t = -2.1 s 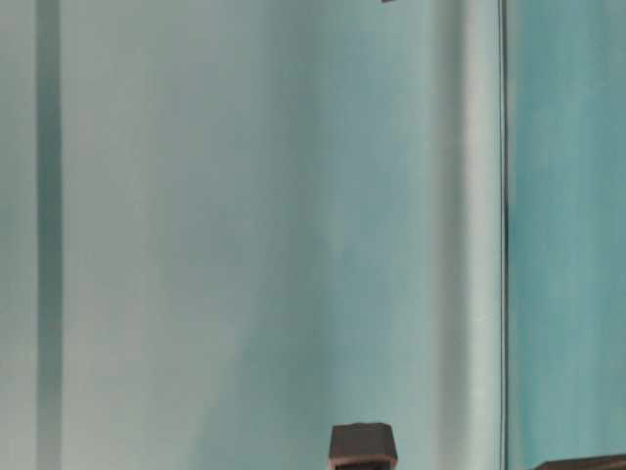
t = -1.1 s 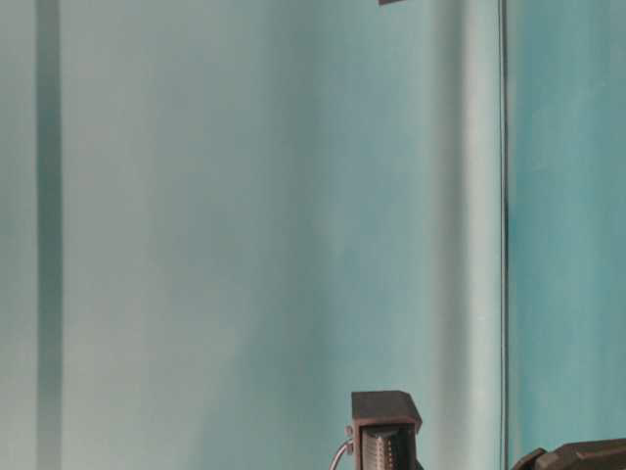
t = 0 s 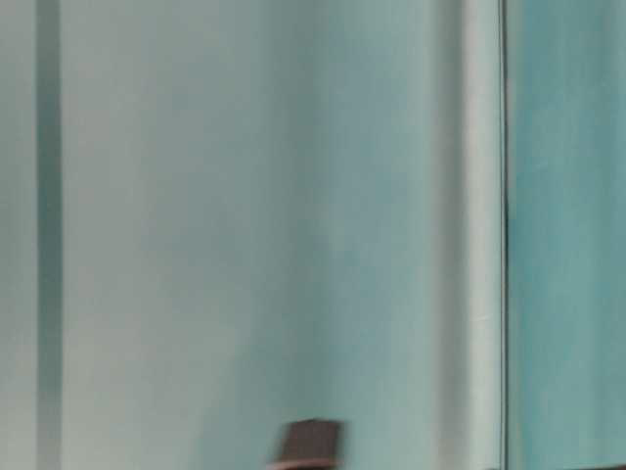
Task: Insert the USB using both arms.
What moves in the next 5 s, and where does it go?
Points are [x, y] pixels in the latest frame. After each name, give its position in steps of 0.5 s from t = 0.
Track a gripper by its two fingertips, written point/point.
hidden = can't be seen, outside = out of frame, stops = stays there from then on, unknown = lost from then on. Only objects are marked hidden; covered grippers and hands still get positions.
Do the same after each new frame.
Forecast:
black USB socket connector: hidden hidden hidden hidden [337, 358] [361, 307] [385, 247] [387, 190] [375, 177] [375, 153] [365, 132]
black USB plug with metal tip: hidden hidden hidden hidden [427, 1] [416, 5] [416, 9] [380, 16] [370, 29] [359, 41] [370, 46]
left gripper: outside outside outside outside outside outside outside outside [354, 20]/[391, 4] [343, 31]/[381, 14] [352, 37]/[391, 20]
right gripper: outside outside outside outside [304, 348]/[372, 344] [331, 295]/[391, 293] [355, 235]/[414, 233] [358, 180]/[415, 175] [347, 168]/[405, 162] [346, 145]/[404, 137] [335, 126]/[393, 116]

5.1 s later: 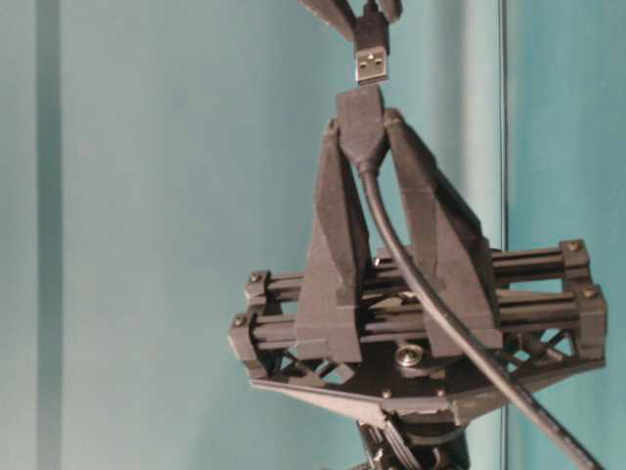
black USB socket connector: [363, 128] [371, 123] [380, 117] [403, 112] [403, 112] [403, 114] [402, 116] [399, 114] [395, 110] [393, 92] [406, 93]
black USB plug with metal tip: [372, 47] [376, 46] [380, 44] [381, 45] [382, 45] [388, 47] [395, 49] stops
left gripper: [353, 38]/[392, 21] [357, 37]/[397, 19] [361, 36]/[402, 17] [361, 36]/[402, 17] [363, 37]/[404, 17] [370, 39]/[410, 18] [376, 40]/[416, 20] [377, 42]/[417, 23] [377, 45]/[417, 25] stops
right gripper: [333, 122]/[391, 113] [341, 116]/[400, 107] [350, 109]/[410, 101] [372, 104]/[432, 97] [372, 103]/[432, 95] [372, 106]/[431, 98] [373, 109]/[430, 101] [370, 107]/[426, 99] [367, 103]/[422, 96] [364, 83]/[422, 74] [375, 81]/[433, 72]

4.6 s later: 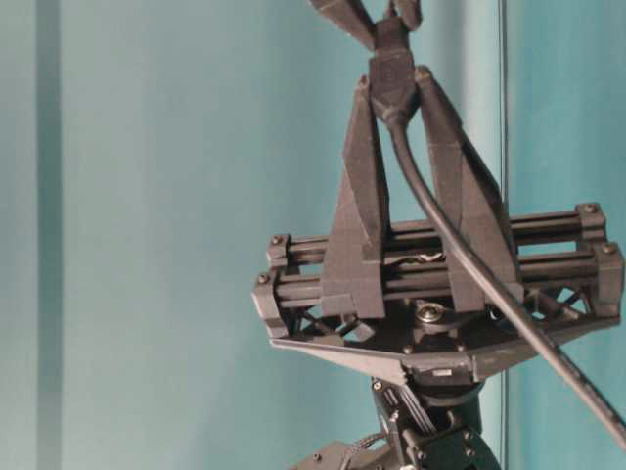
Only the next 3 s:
black USB socket connector: [393, 88] [408, 94] [411, 75] [416, 74] [439, 78] [522, 94] hidden
black USB plug with metal tip: [391, 47] [398, 48] [400, 36] [409, 34] [432, 37] [505, 56] hidden
left gripper: [374, 48]/[413, 27] [377, 50]/[416, 27] [381, 47]/[422, 25] [334, 56]/[404, 14] [295, 64]/[389, 5] outside outside
right gripper: [364, 78]/[422, 69] [377, 82]/[436, 73] [379, 57]/[438, 47] [386, 57]/[441, 49] [411, 60]/[462, 56] [499, 74]/[544, 84] outside

